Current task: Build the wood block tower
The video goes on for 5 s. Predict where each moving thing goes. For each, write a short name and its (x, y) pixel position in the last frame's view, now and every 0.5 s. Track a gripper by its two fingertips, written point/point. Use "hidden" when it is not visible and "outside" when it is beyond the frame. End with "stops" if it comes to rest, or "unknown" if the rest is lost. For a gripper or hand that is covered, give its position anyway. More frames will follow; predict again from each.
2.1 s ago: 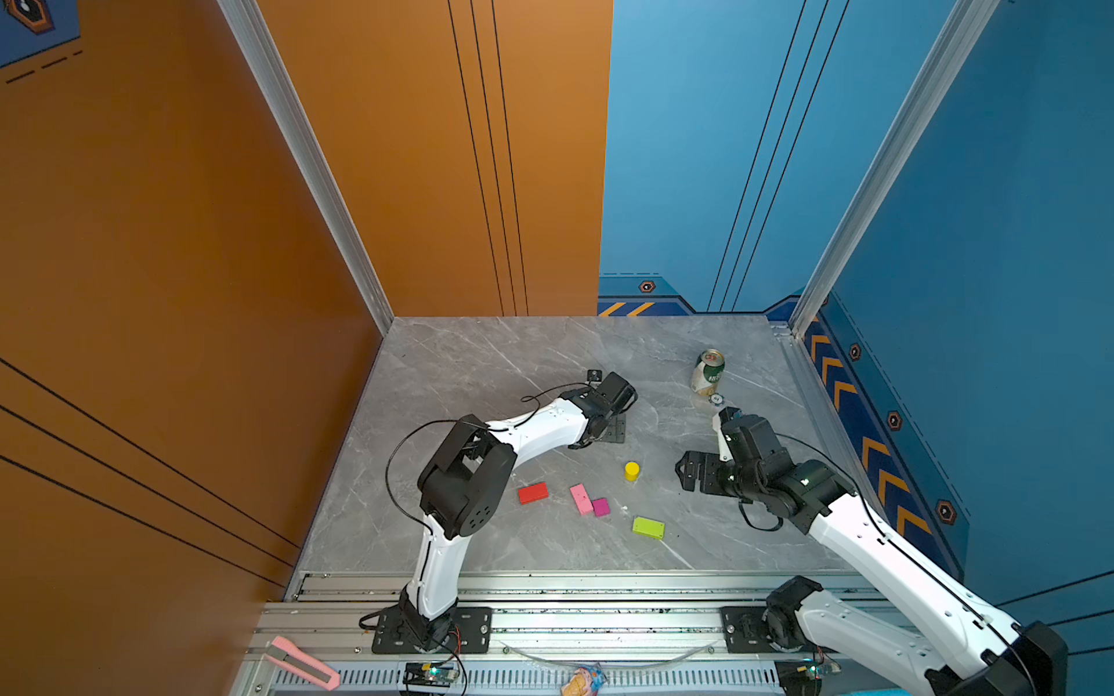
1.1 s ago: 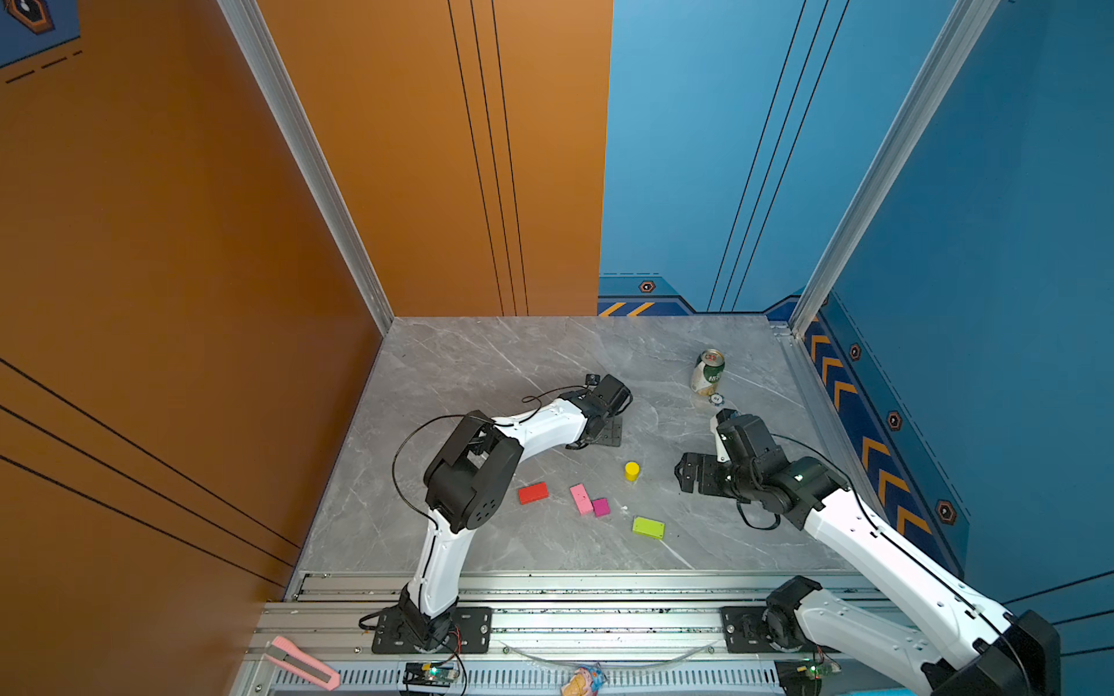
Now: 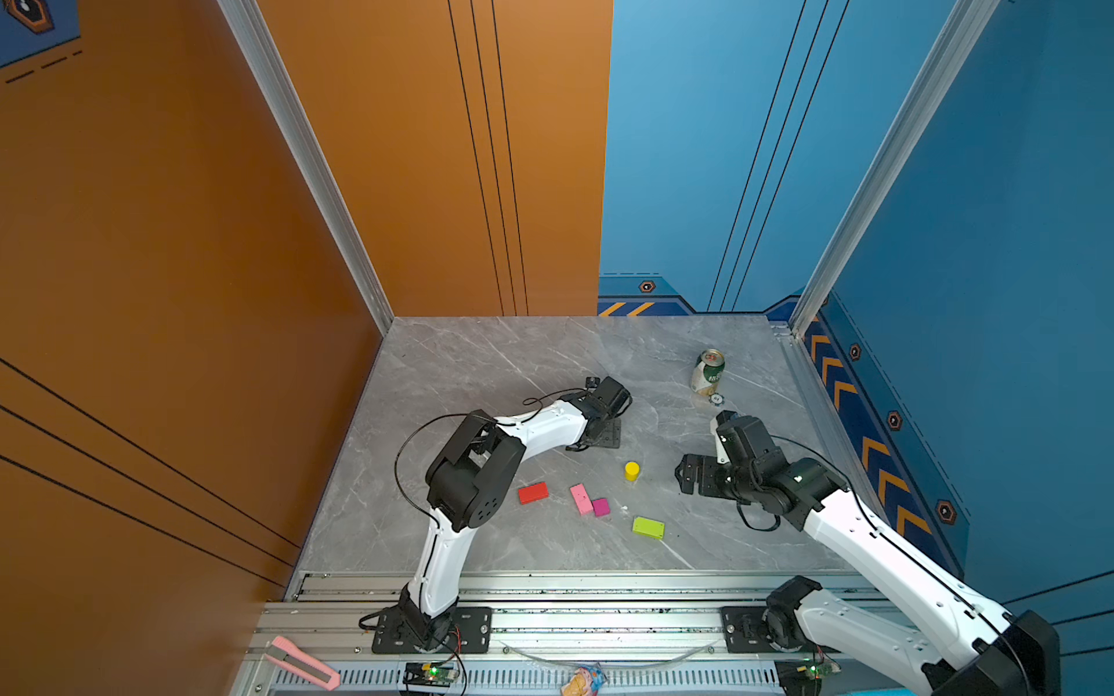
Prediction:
robot's left gripper: (575, 432)/(610, 435) (575, 432)/(610, 435) (576, 433)/(608, 436) (576, 434)/(607, 436) (573, 435)/(605, 437) (573, 433)/(603, 435) (573, 433)/(603, 435) (573, 433)/(602, 434) (571, 433)/(603, 434) (567, 426)/(608, 430) (551, 421)/(595, 425)

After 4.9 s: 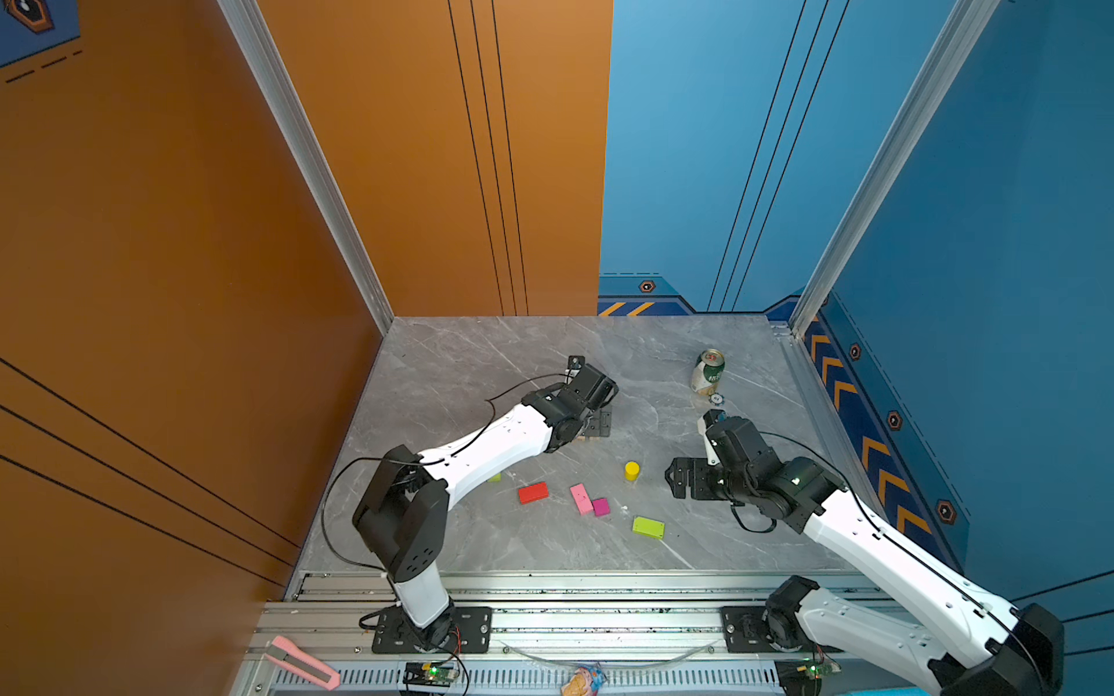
robot's left gripper: (558, 413)/(602, 416) (528, 448)/(575, 454) (496, 486)/(543, 487) (503, 494)/(548, 498) (520, 477)/(561, 486) (518, 484)/(558, 494) (516, 494)/(554, 504) (525, 496)/(555, 503) (542, 508)/(572, 518) (535, 512)/(566, 522) (534, 500)/(562, 509)
robot's right gripper: (666, 476)/(711, 477) (659, 477)/(706, 473) (629, 490)/(677, 479) (628, 483)/(675, 475) (645, 470)/(689, 468) (650, 472)/(693, 472) (656, 473)/(698, 474) (655, 476)/(698, 477) (651, 482)/(695, 481) stops

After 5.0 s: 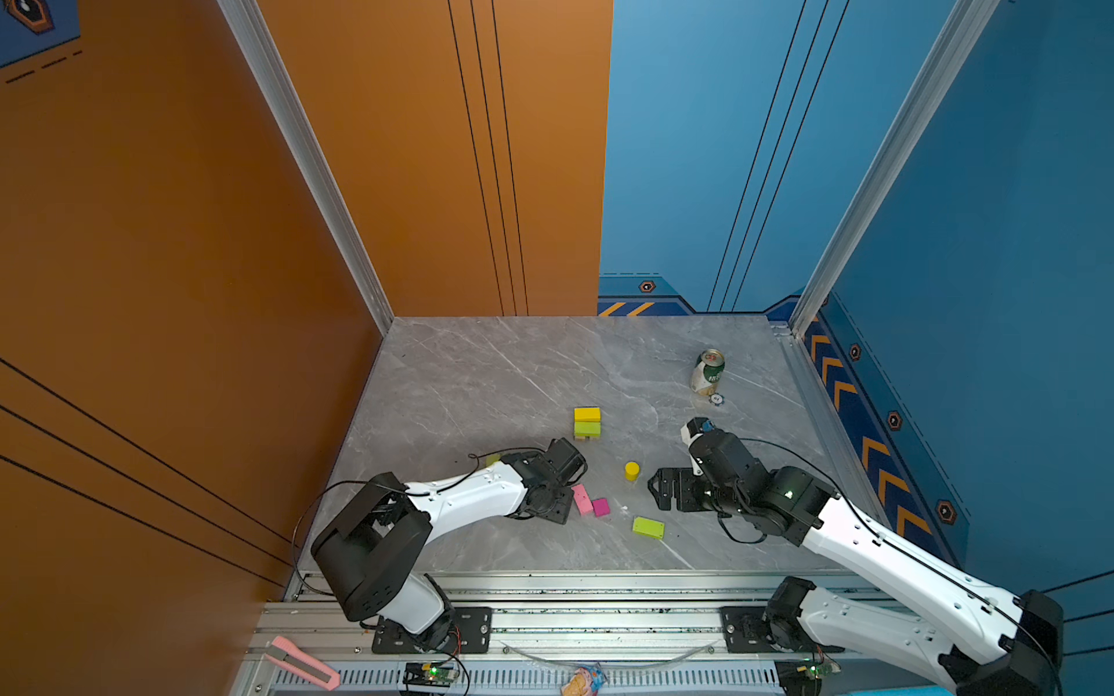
robot's left gripper: (535, 500)/(562, 508) (547, 496)/(559, 500) (548, 472)/(561, 475) (576, 425)/(589, 427) stops
robot's right gripper: (649, 485)/(693, 484) (655, 485)/(699, 485) (665, 484)/(708, 486) (671, 479)/(714, 482) stops

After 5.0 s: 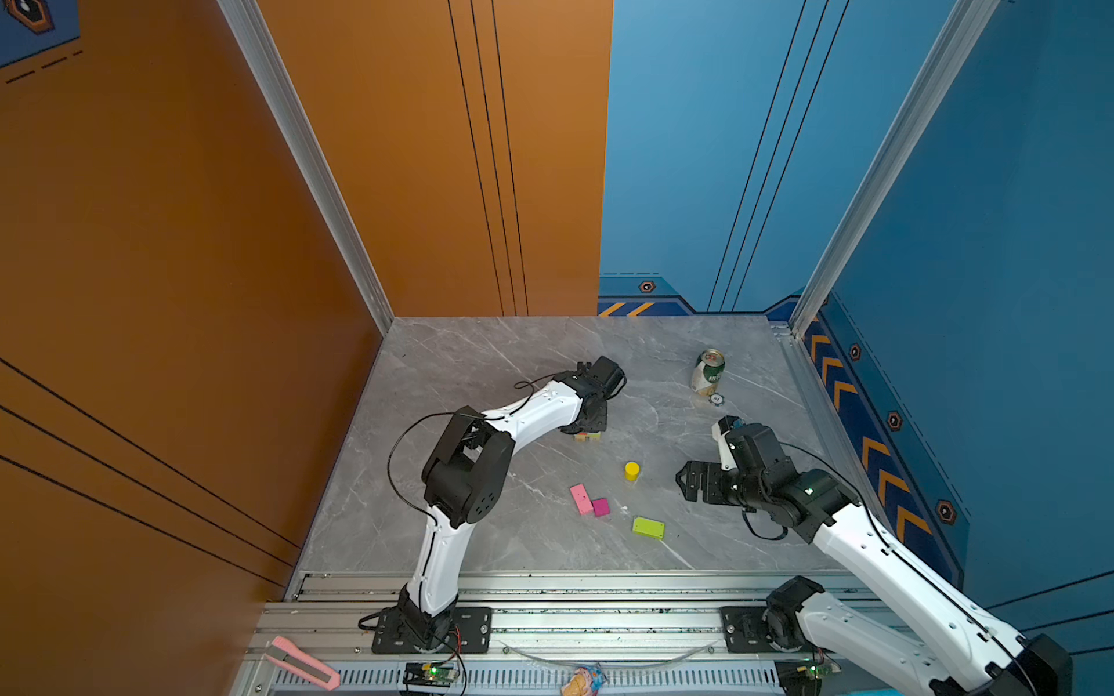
robot's left gripper: (576, 420)/(588, 421) (575, 419)/(587, 420) (572, 419)/(589, 420) (572, 417)/(594, 418) (555, 407)/(589, 408) (516, 451)/(562, 453) (491, 488)/(537, 486) (486, 501)/(531, 496) stops
robot's right gripper: (677, 478)/(720, 482) (678, 478)/(721, 483) (678, 478)/(721, 482) (678, 479)/(721, 484) (675, 475)/(718, 480) (636, 477)/(681, 473) (598, 477)/(634, 469) (579, 492)/(608, 484) (572, 499)/(597, 491) (571, 502)/(589, 495) (572, 504)/(587, 499)

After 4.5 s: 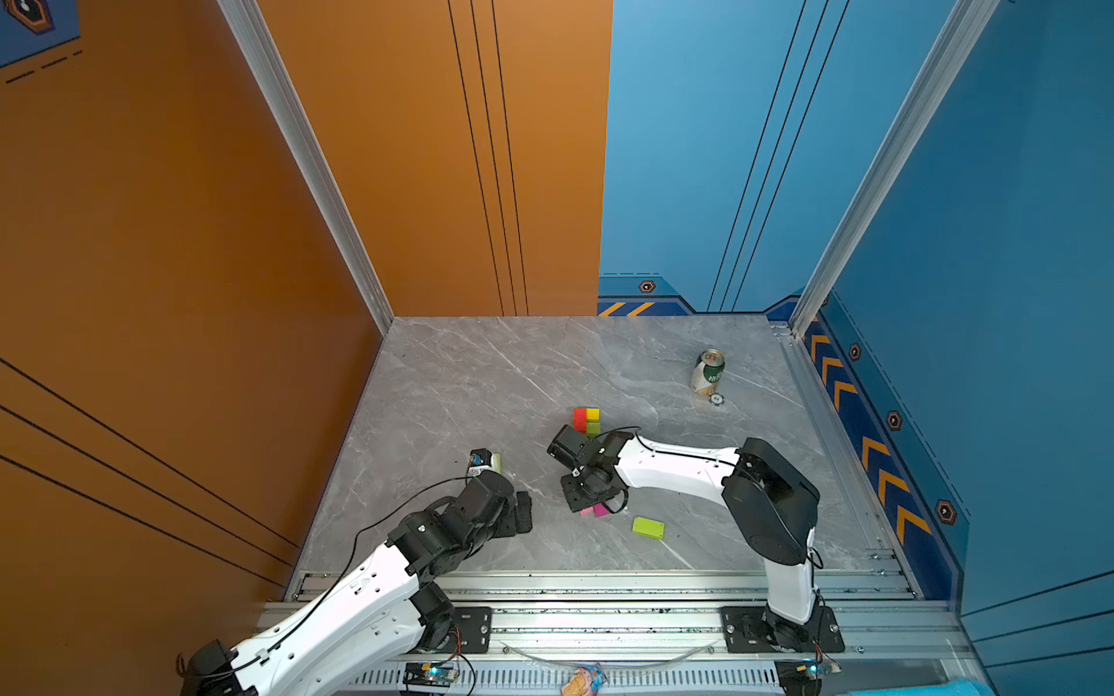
robot's left gripper: (485, 507)/(530, 503) (485, 505)/(530, 502) (485, 505)/(530, 502) (484, 504)/(529, 501) (485, 498)/(530, 496) (506, 468)/(551, 468) (512, 459)/(557, 460) stops
robot's right gripper: (571, 502)/(589, 495) (572, 504)/(587, 499) (573, 505)/(588, 499) (576, 503)/(588, 498) (585, 476)/(597, 472) (601, 432)/(614, 430) (601, 418)/(613, 417) (595, 413)/(607, 412) stops

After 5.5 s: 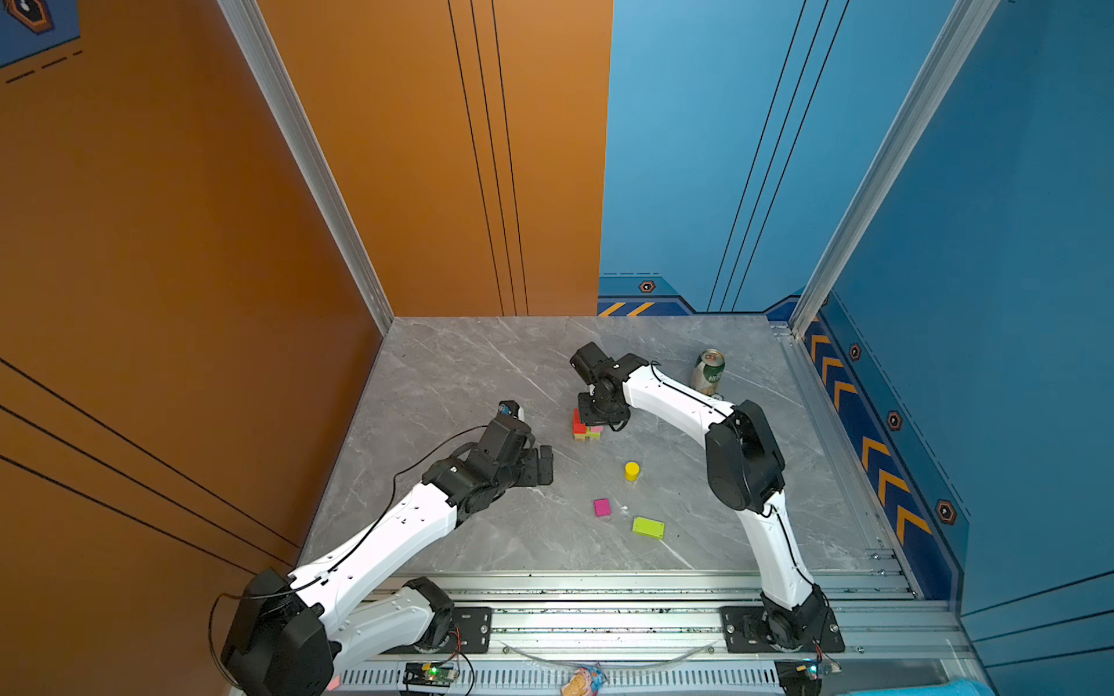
robot's right gripper: (589, 420)/(602, 420) (589, 422)/(603, 421) (588, 422)/(604, 421) (590, 419)/(607, 419) (589, 409)/(610, 410) (579, 415)/(614, 415) (575, 418)/(609, 417) (572, 420)/(606, 420) stops

